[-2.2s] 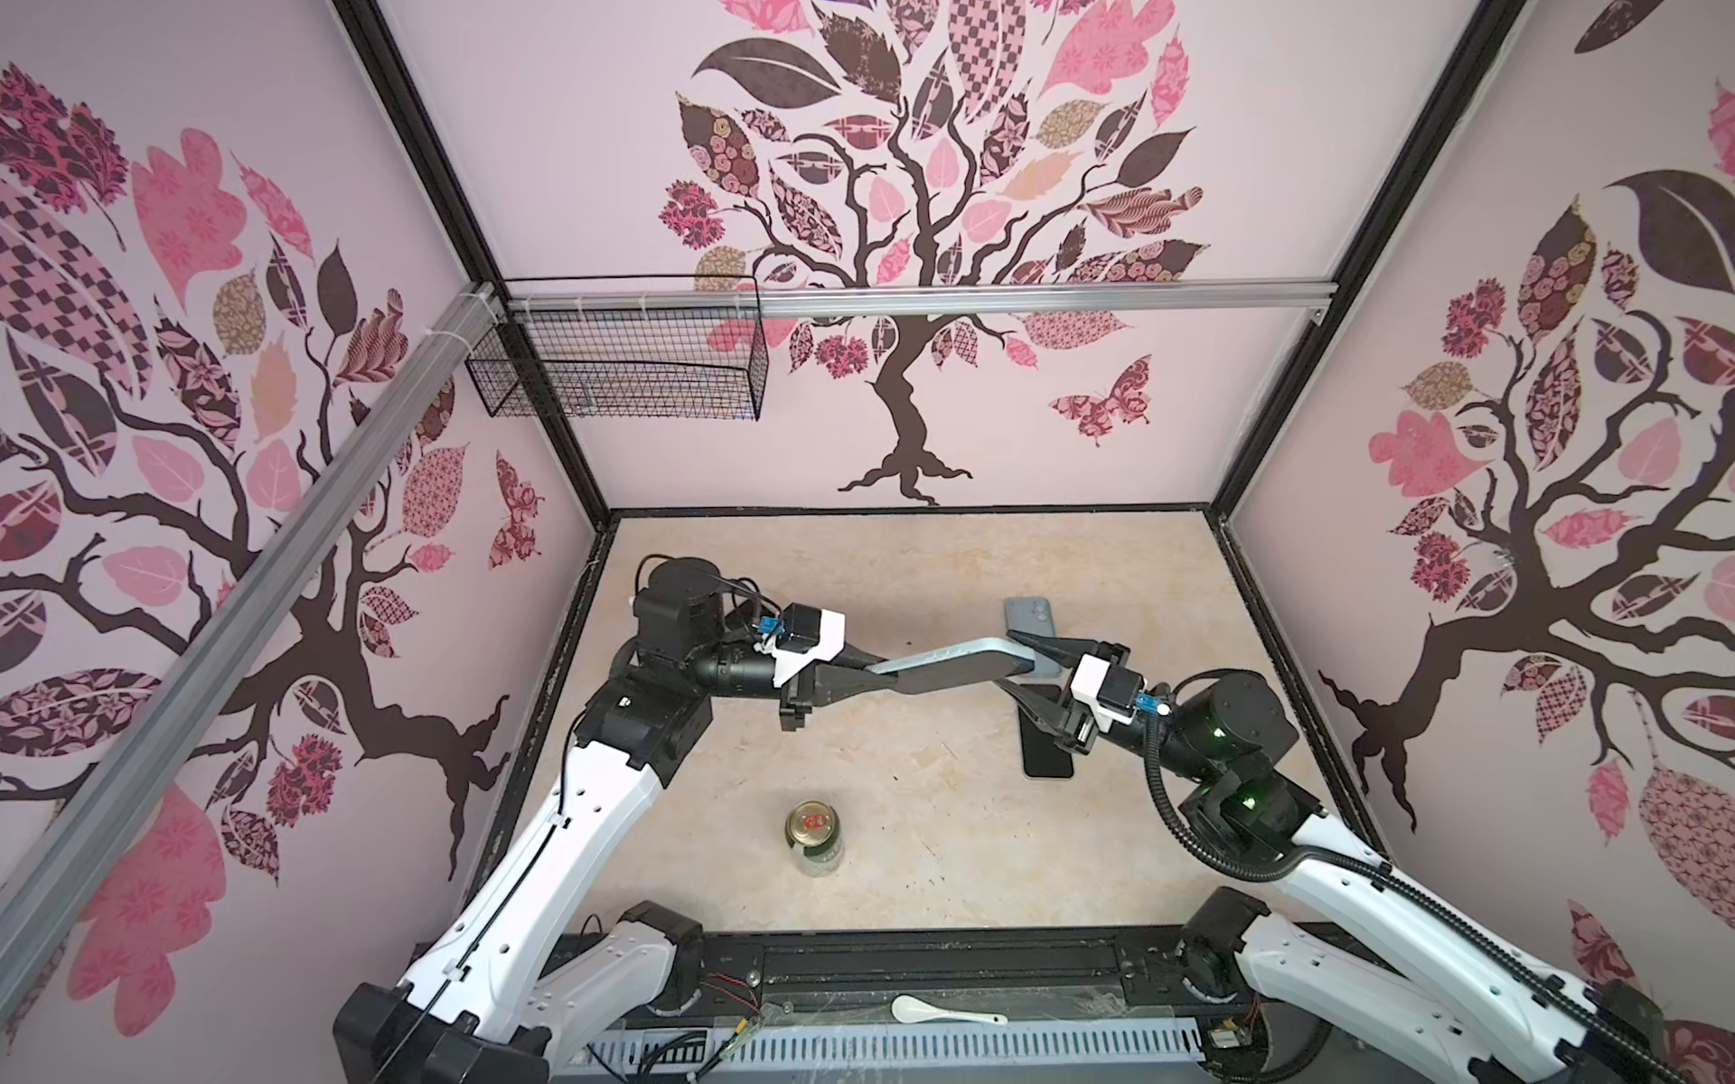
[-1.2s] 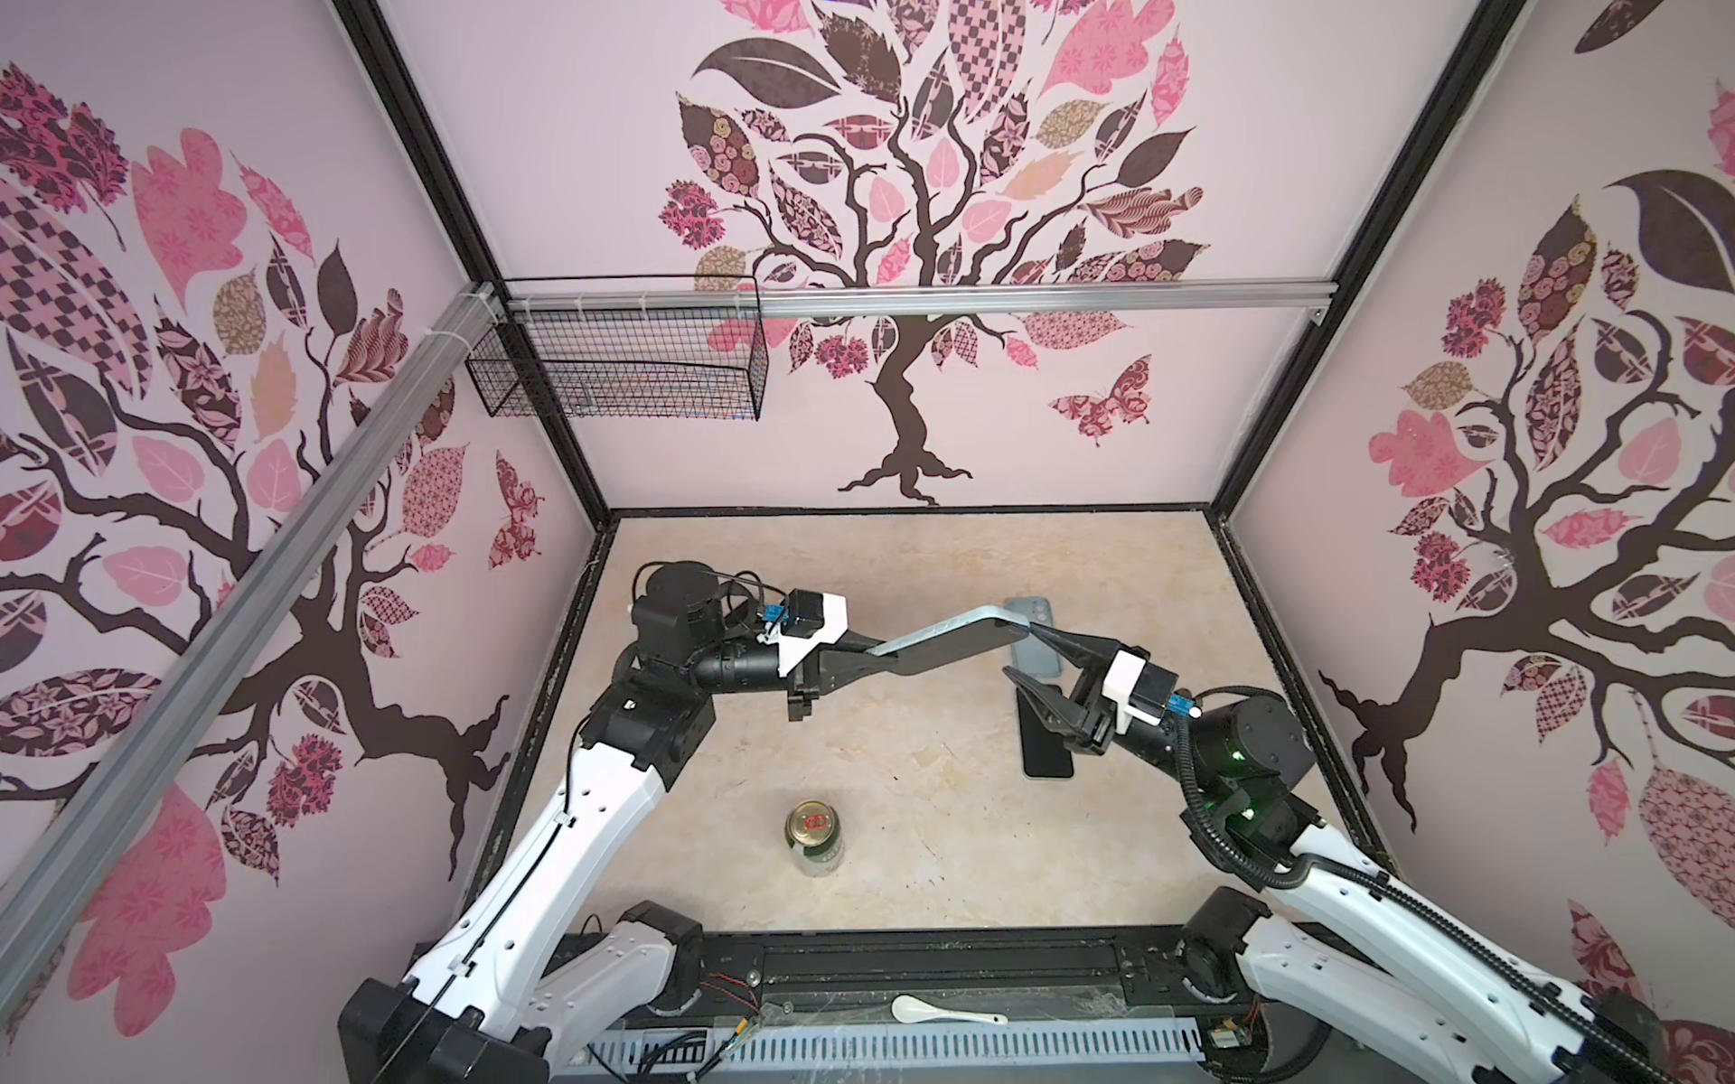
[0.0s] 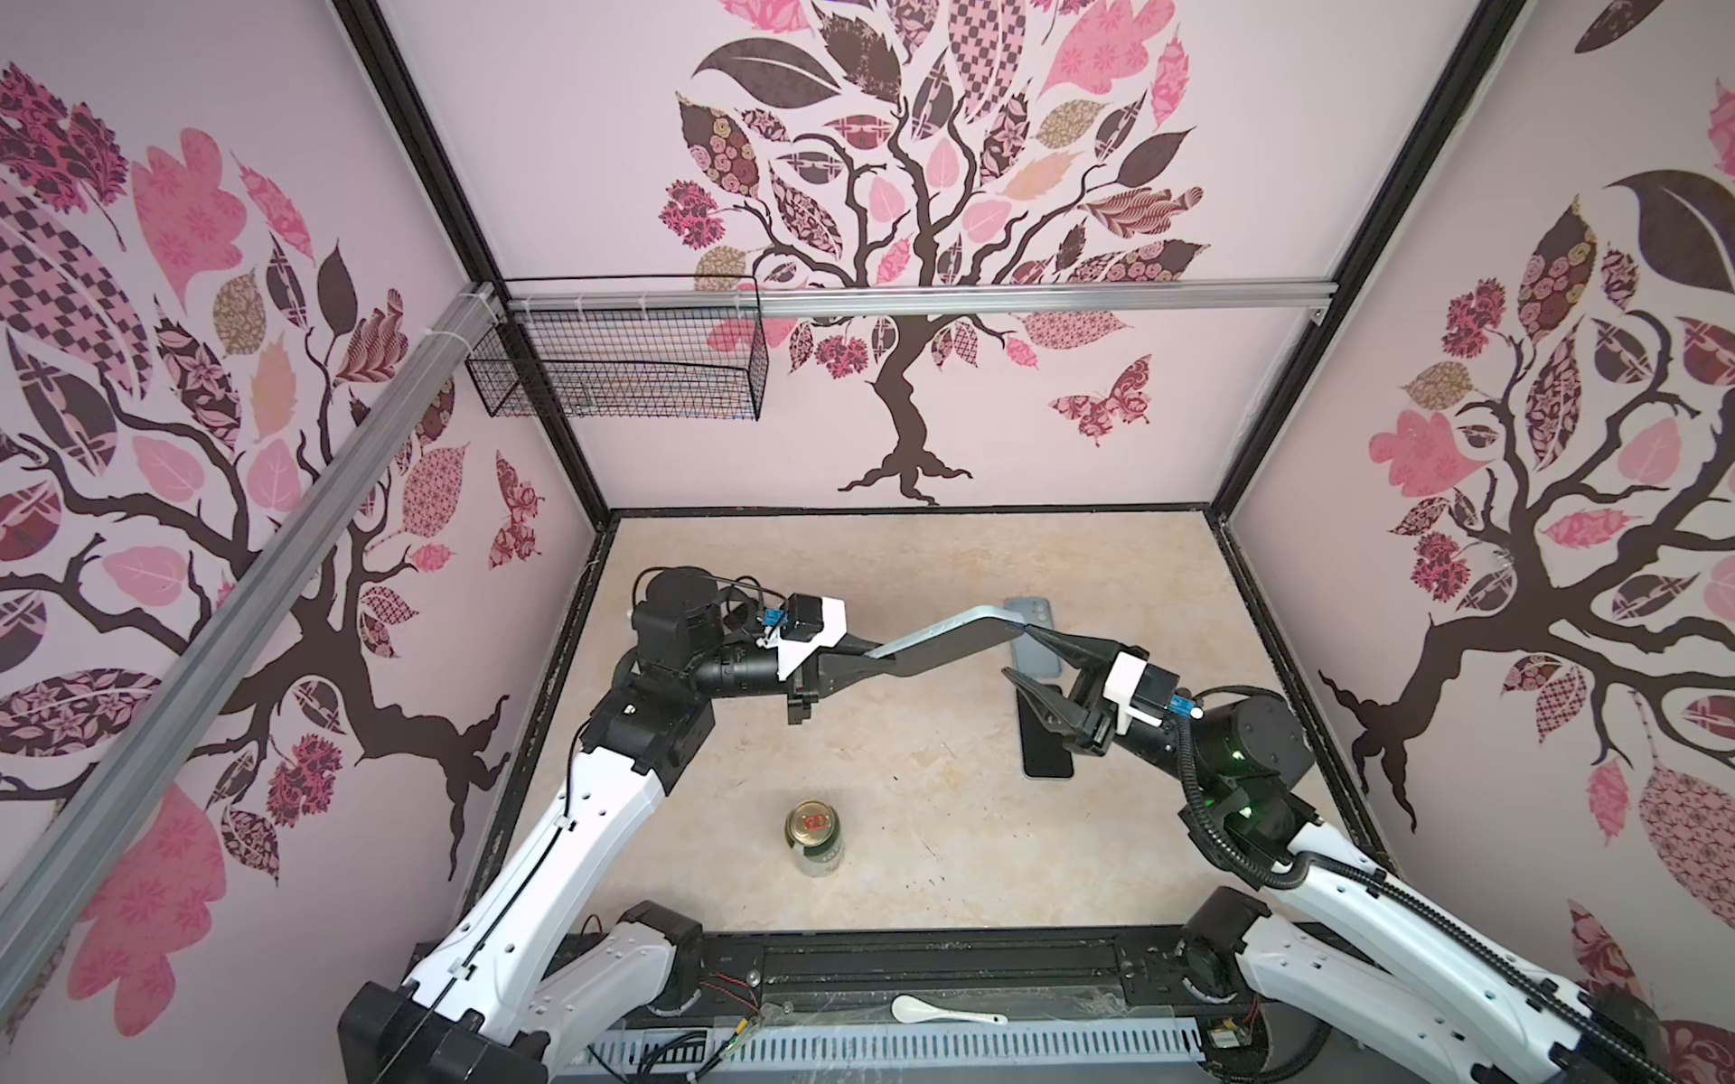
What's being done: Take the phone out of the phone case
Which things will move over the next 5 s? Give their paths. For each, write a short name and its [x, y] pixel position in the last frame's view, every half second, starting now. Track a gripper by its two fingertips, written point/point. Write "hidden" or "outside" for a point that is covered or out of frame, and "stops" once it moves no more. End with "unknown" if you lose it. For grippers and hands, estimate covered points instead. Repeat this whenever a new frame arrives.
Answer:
light blue phone case: [951, 631] [946, 640] [948, 652] [952, 662] [962, 667] [971, 673] [978, 687] [986, 701] [983, 707] [969, 710] [934, 694]
black phone: [949, 642] [943, 653] [947, 666] [952, 674] [962, 675] [972, 679] [980, 695] [990, 709] stops
robot's left gripper: [894, 655]/[895, 664] [893, 667]/[893, 676] [893, 676]/[893, 685] [898, 676]/[898, 685] [892, 627]/[902, 686] [849, 603]/[892, 648] [906, 630]/[949, 673] [935, 651]/[969, 689] [950, 674]/[976, 707] [966, 692]/[973, 702] [941, 682]/[944, 685]
robot's right gripper: [1017, 683]/[1038, 643] [1010, 681]/[1029, 642] [997, 689]/[1012, 651] [988, 708]/[990, 684] [989, 693]/[991, 682] [986, 690]/[988, 681] [971, 703]/[972, 694] [965, 718]/[965, 709] stops

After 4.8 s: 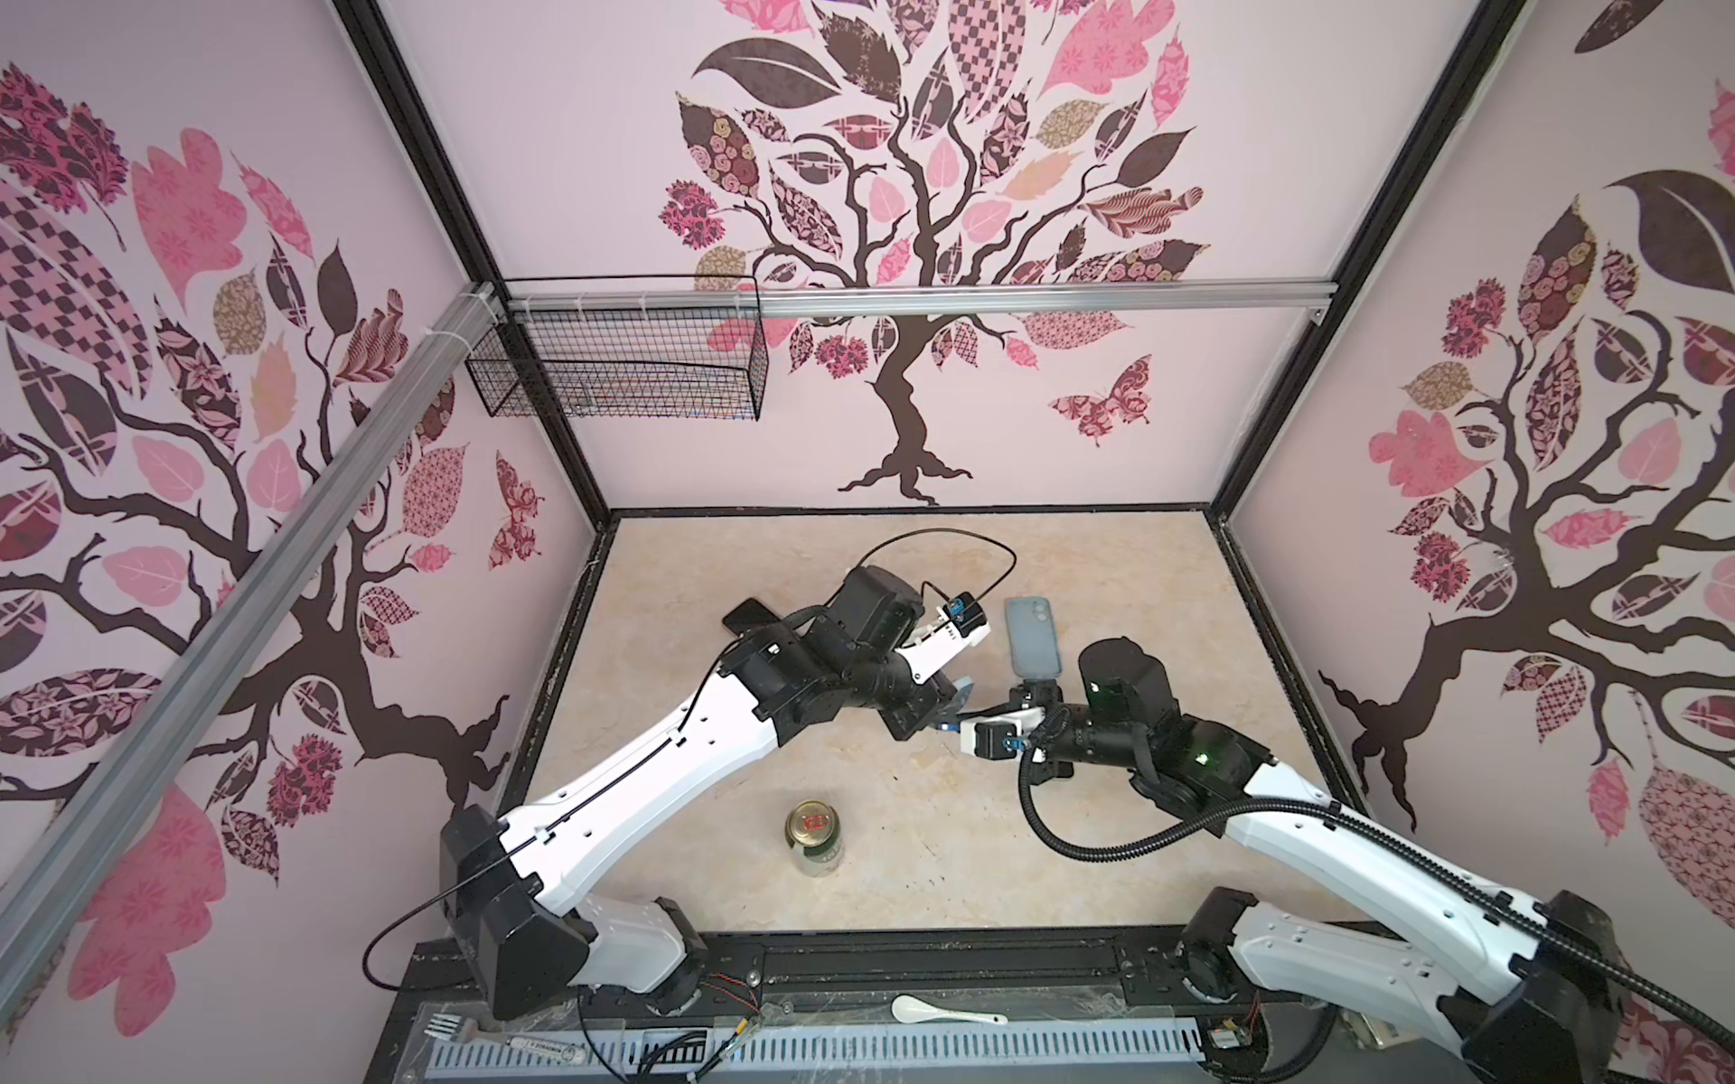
light blue phone case: [951, 710] [908, 669] [888, 673] [892, 709] [901, 744] [903, 759] stops
black phone: [992, 721] [979, 718] [975, 706] [1004, 675] [1017, 670] [1009, 683] [976, 696] [971, 713] [976, 659] [982, 662] [987, 672]
robot's left gripper: [947, 686]/[950, 690] [907, 650]/[910, 653] [871, 641]/[874, 642] [895, 675]/[897, 677] [903, 696]/[917, 701] [898, 640]/[931, 665] [944, 692]/[956, 724] [957, 721]/[957, 725] [962, 675]/[963, 679] [973, 669]/[974, 672] [955, 649]/[974, 682]
robot's right gripper: [961, 729]/[961, 720] [965, 730]/[966, 720] [969, 704]/[972, 697] [1031, 646]/[1037, 643] [1028, 656]/[1033, 653] [1018, 671]/[1022, 667] [995, 686]/[995, 681] [994, 702]/[992, 696] [1005, 696]/[998, 665] [1008, 680]/[1002, 663] [1004, 683]/[1004, 679]

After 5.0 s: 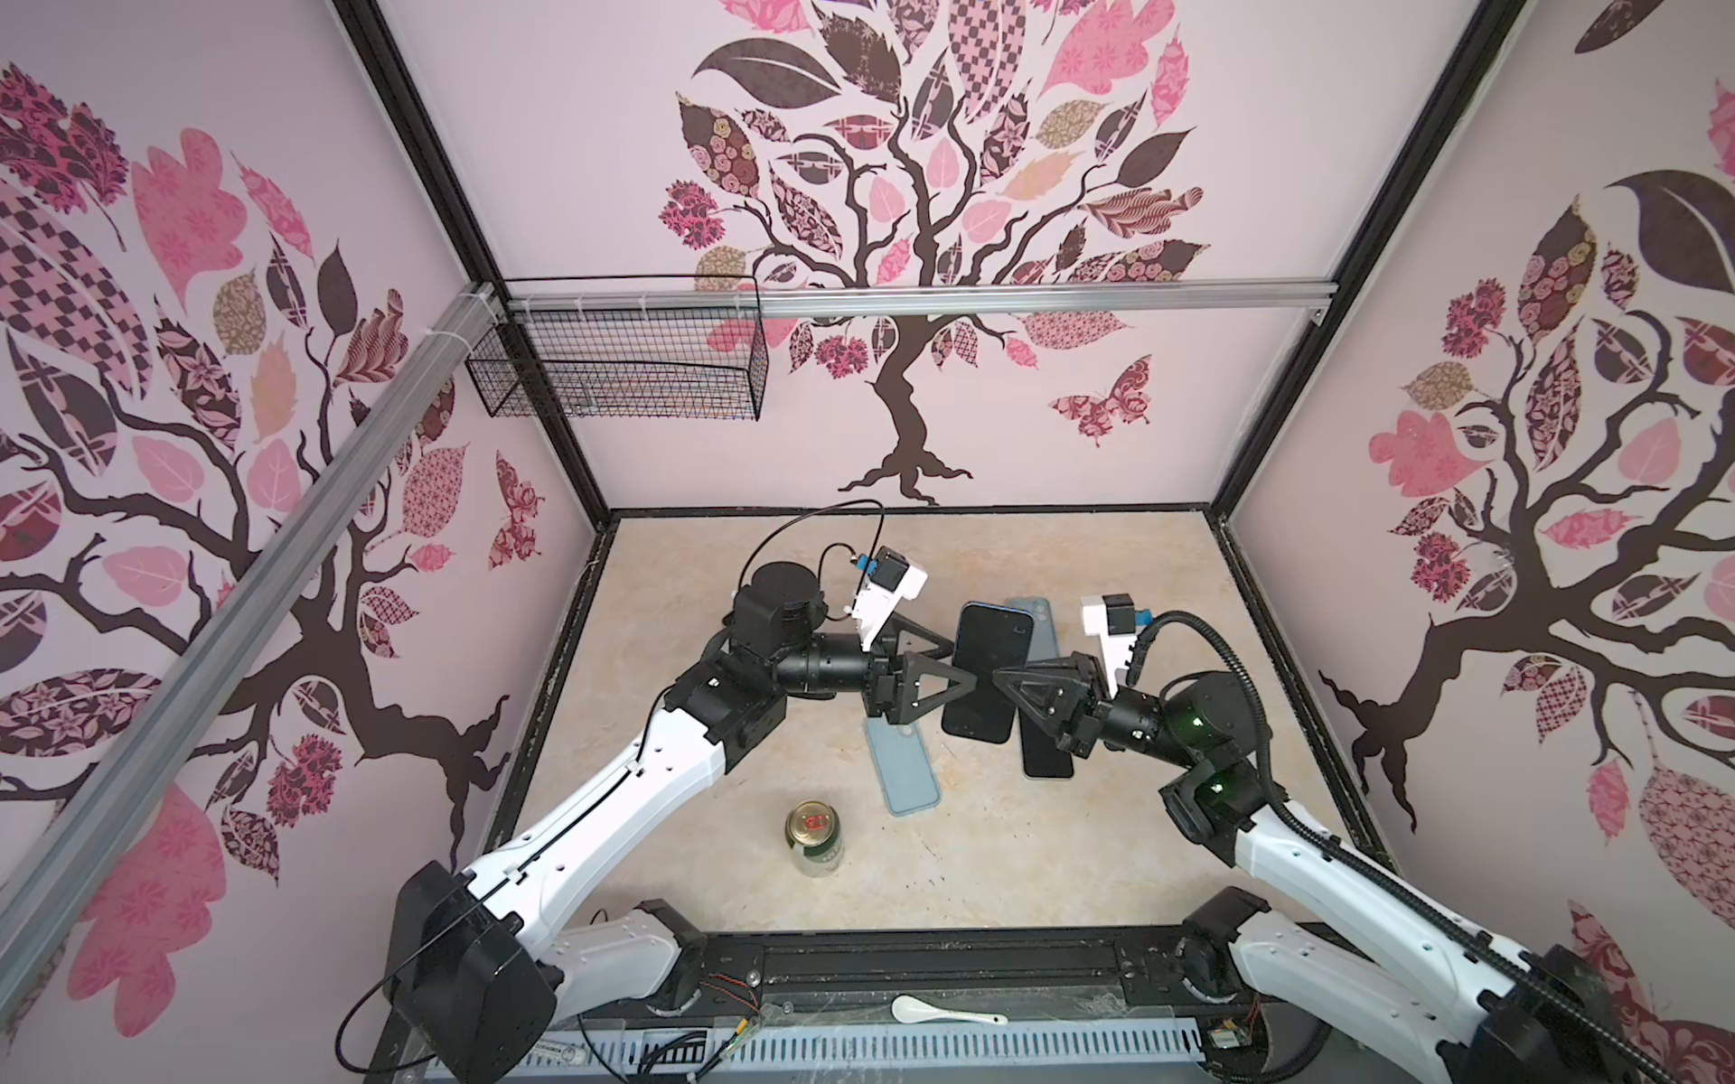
black phone: [987, 672] [1009, 707] [1000, 715] [995, 723] [990, 724] stops
robot's left gripper: [955, 649]/[974, 682] [865, 666]/[925, 677] [897, 695]/[935, 699] [939, 718]/[944, 719] [956, 729]/[958, 729] [945, 731]/[947, 731] [950, 731]/[952, 731] [951, 731]/[953, 731] [950, 731]/[953, 731] [947, 731]/[948, 731] [866, 663]/[874, 661]
robot's right gripper: [1004, 683]/[1004, 679] [1015, 703]/[1018, 703] [1005, 709]/[1008, 710] [996, 714]/[999, 715] [993, 707]/[996, 708] [988, 716]/[991, 718] [984, 717]/[986, 718] [980, 720]/[990, 726] [985, 719]/[1002, 727] [997, 698]/[1016, 703] [940, 730]/[961, 725]

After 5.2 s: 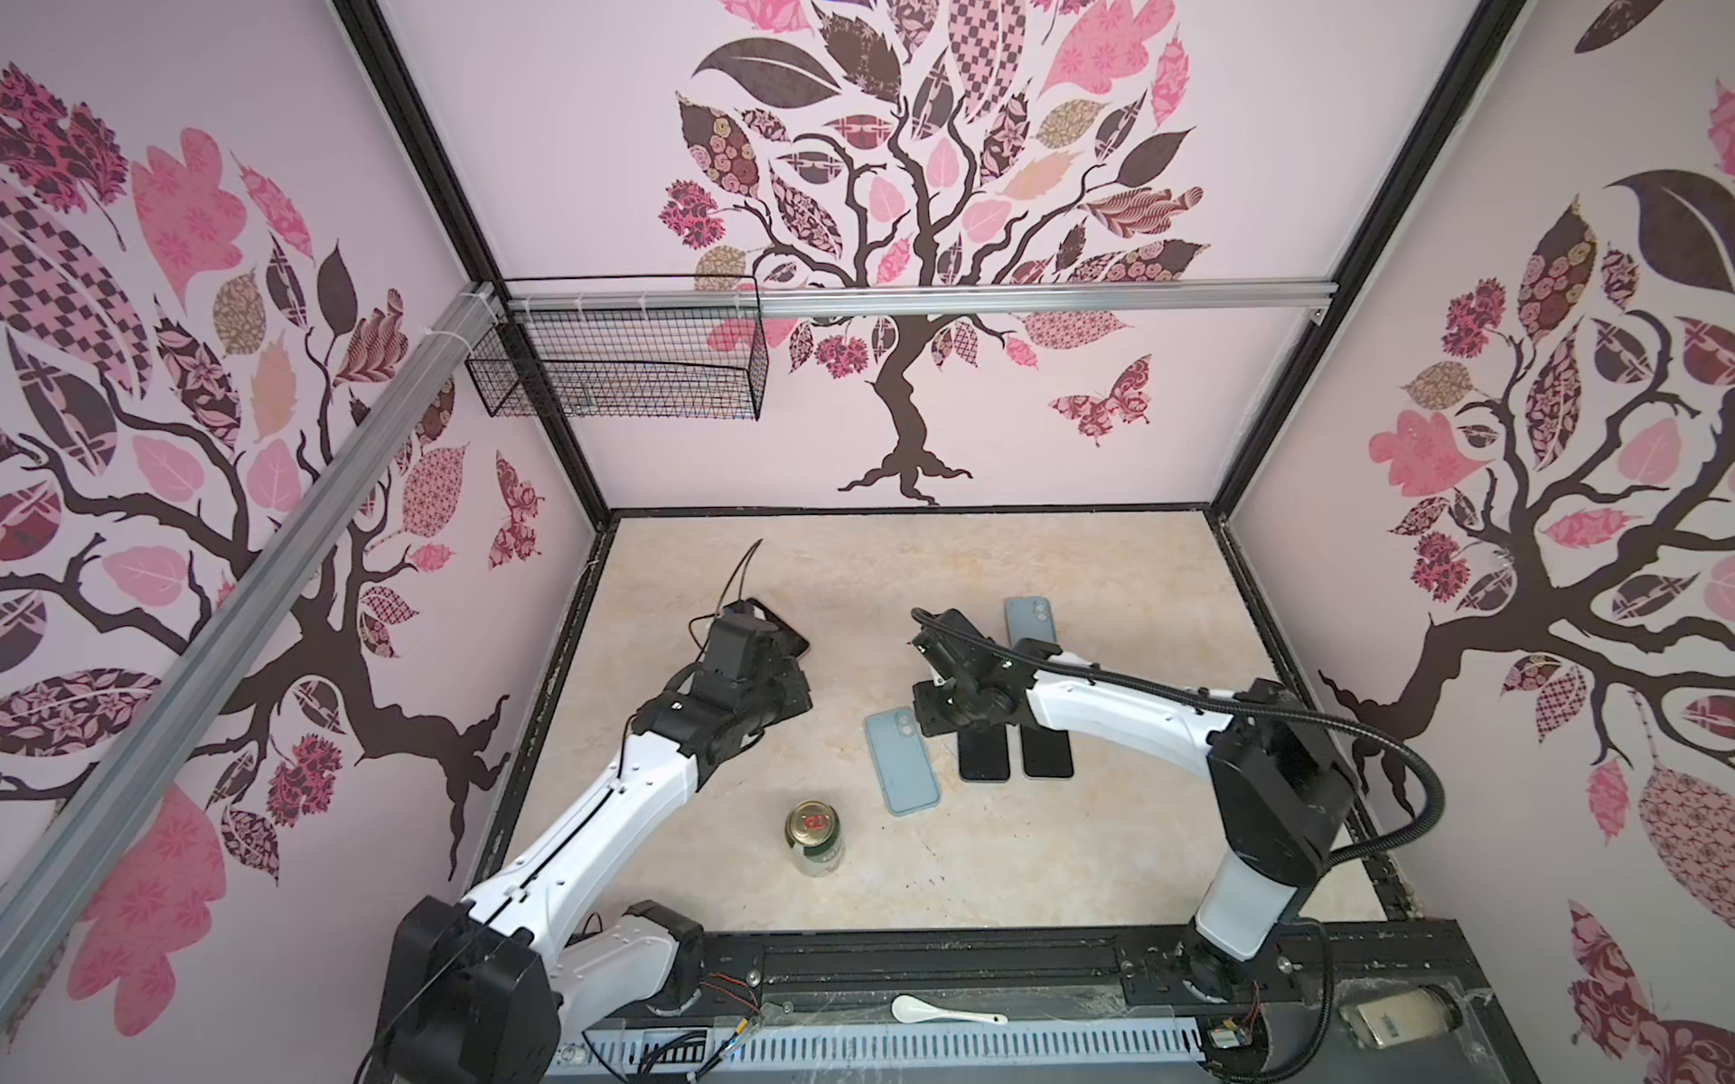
light blue phone case: [903, 759] [903, 759] [897, 752] [886, 740] [960, 623] [974, 613] [972, 630] stops
robot's left gripper: [796, 685]/[807, 681] [791, 700]/[804, 695] [797, 699]/[810, 693] [806, 701]/[819, 695] [870, 669]/[885, 665] [897, 652]/[912, 649] [897, 654]/[912, 651] [895, 654]/[911, 651] [833, 629]/[870, 620] [708, 668]/[765, 638] [663, 678]/[721, 639]
robot's right gripper: [913, 714]/[934, 709] [908, 740]/[927, 733] [911, 747]/[920, 743] [904, 721]/[905, 721] [980, 617]/[980, 617] [994, 609]/[995, 609] [994, 618]/[994, 618] [991, 624]/[996, 623] [984, 620]/[998, 620] [868, 633]/[898, 626] [785, 639]/[833, 617]

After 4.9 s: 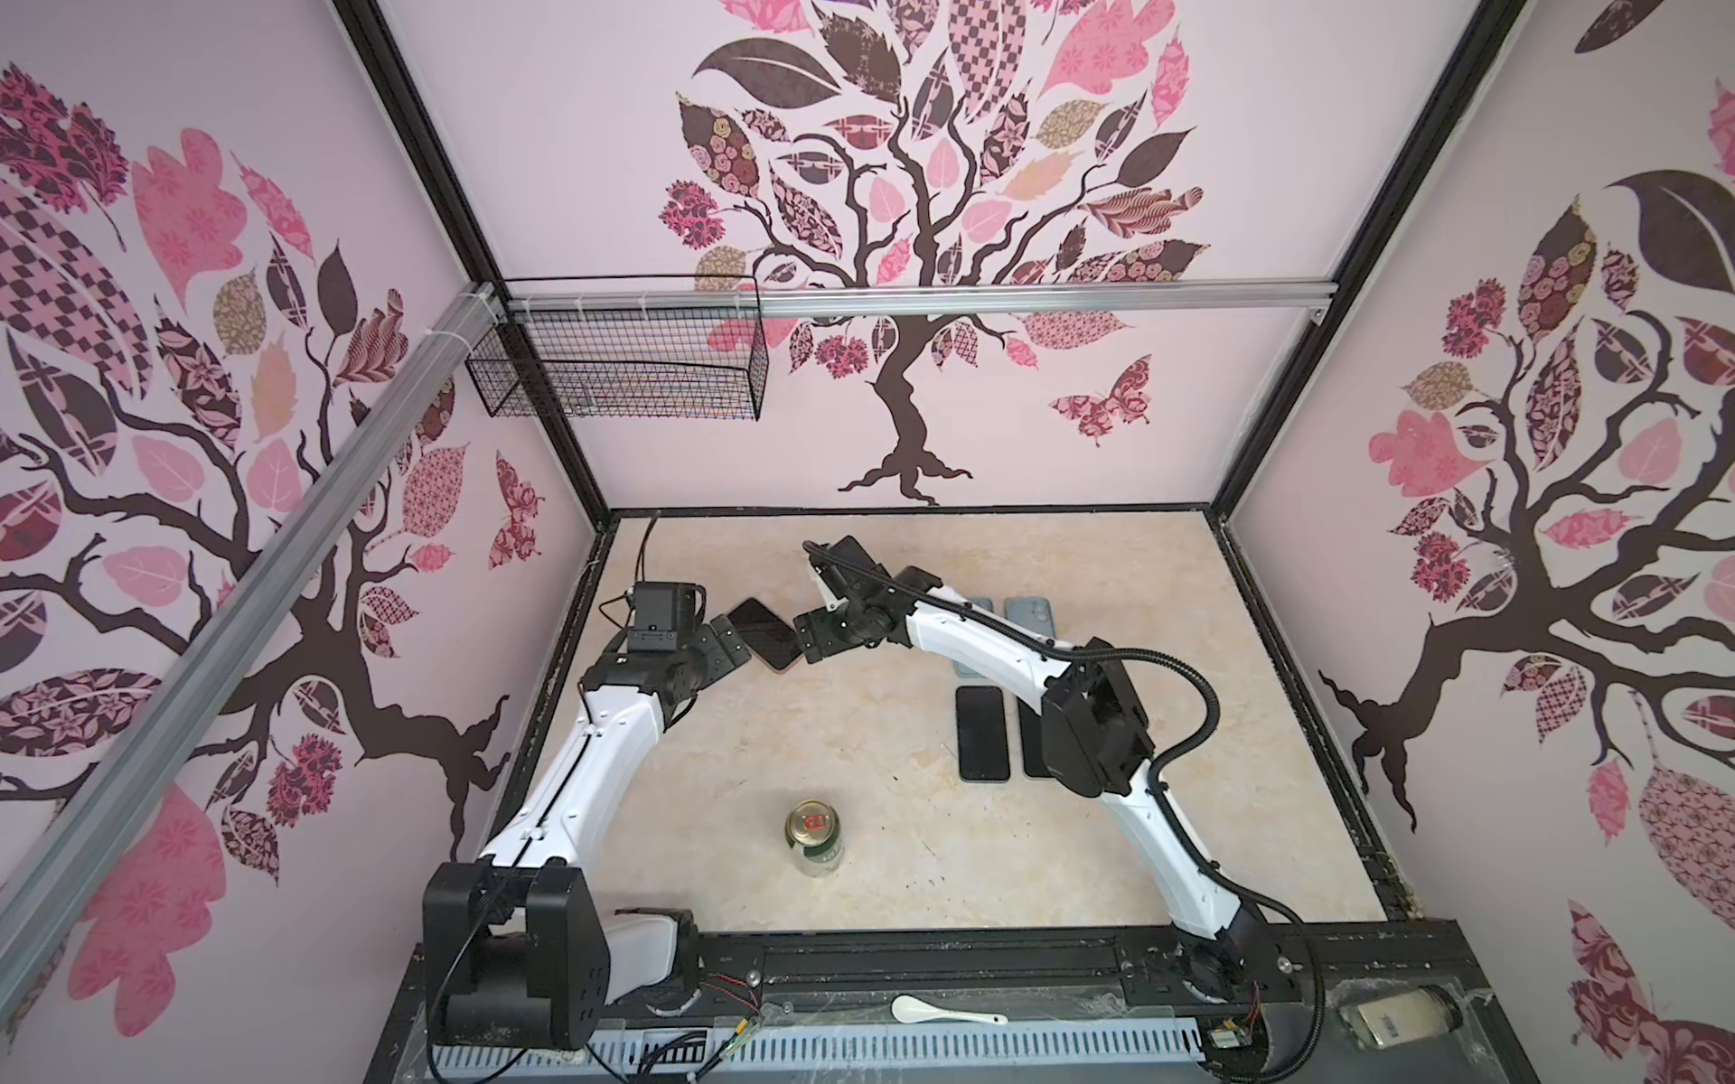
black phone in pink case: [764, 631] [764, 631] [762, 636] [757, 639] [773, 653] [835, 691] [857, 691] [855, 688] [851, 683] [866, 622] [889, 633]
robot's left gripper: [673, 678]/[732, 641] [656, 682]/[714, 642] [656, 681]/[714, 643] [656, 682]/[714, 643] [676, 693]/[729, 654] [759, 710]/[800, 676] [817, 707]/[844, 680] [844, 700]/[853, 691] [845, 688]/[848, 686] [846, 621]/[849, 620] [873, 635]/[875, 636]
robot's right gripper: [796, 637]/[843, 617] [763, 651]/[809, 622] [751, 664]/[793, 627] [750, 667]/[783, 635] [771, 681]/[802, 649] [838, 728]/[874, 701] [851, 723]/[886, 713] [847, 723]/[881, 714] [846, 705]/[892, 690] [917, 623]/[975, 595] [971, 612]/[998, 580]

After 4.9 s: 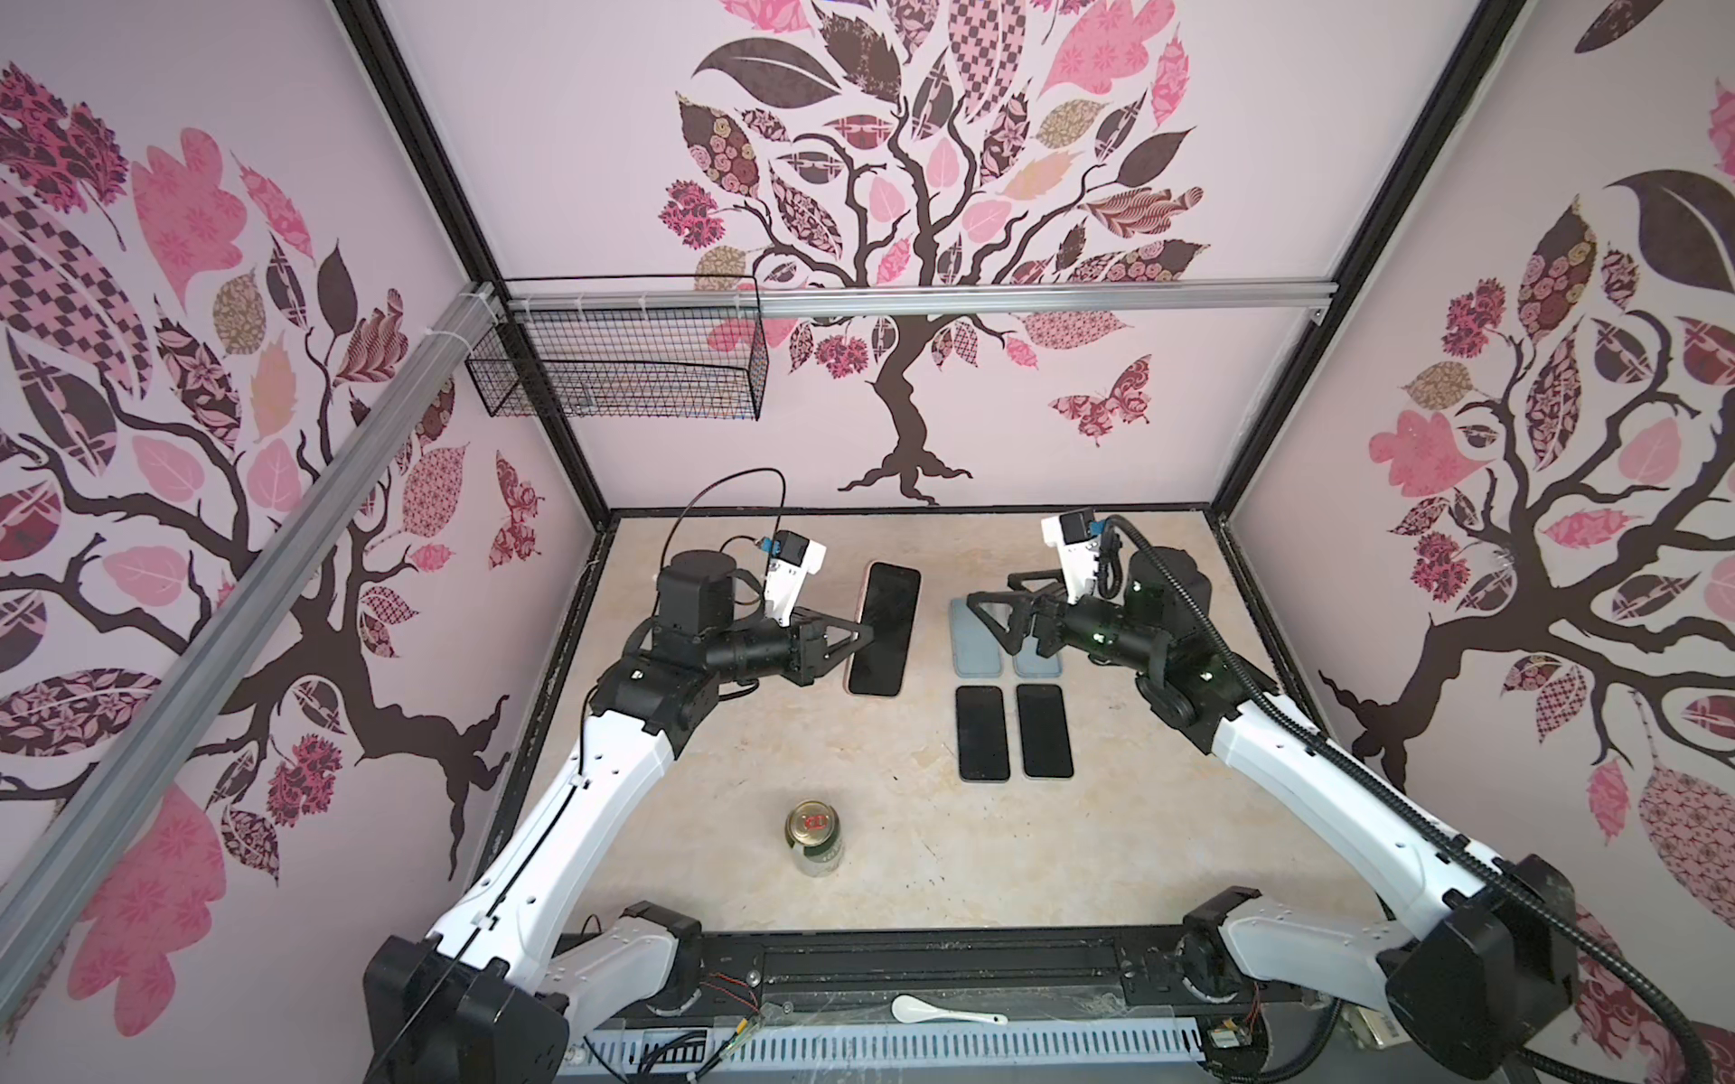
black phone in pink case: [884, 629] [907, 649] [922, 662] [923, 654] [928, 630] [931, 619] [933, 618] [927, 626] [915, 634] [900, 648] [914, 694]
robot's left gripper: [867, 633]/[869, 634] [888, 648]/[889, 651] [900, 662]/[900, 665] [900, 663]/[901, 666] [898, 646]/[903, 665] [900, 652]/[902, 664] [910, 658]/[910, 664] [906, 663]/[908, 667] [883, 659]/[887, 663] [857, 670]/[860, 675] [868, 703]/[868, 711]
robot's right gripper: [971, 608]/[1009, 581] [975, 630]/[970, 590] [960, 638]/[953, 618] [955, 627]/[953, 622] [968, 600]/[966, 596] [987, 587]/[985, 583] [989, 586]/[987, 582] [988, 600]/[984, 572] [1001, 627]/[1038, 582] [990, 693]/[1018, 639] [996, 745]/[1001, 685]

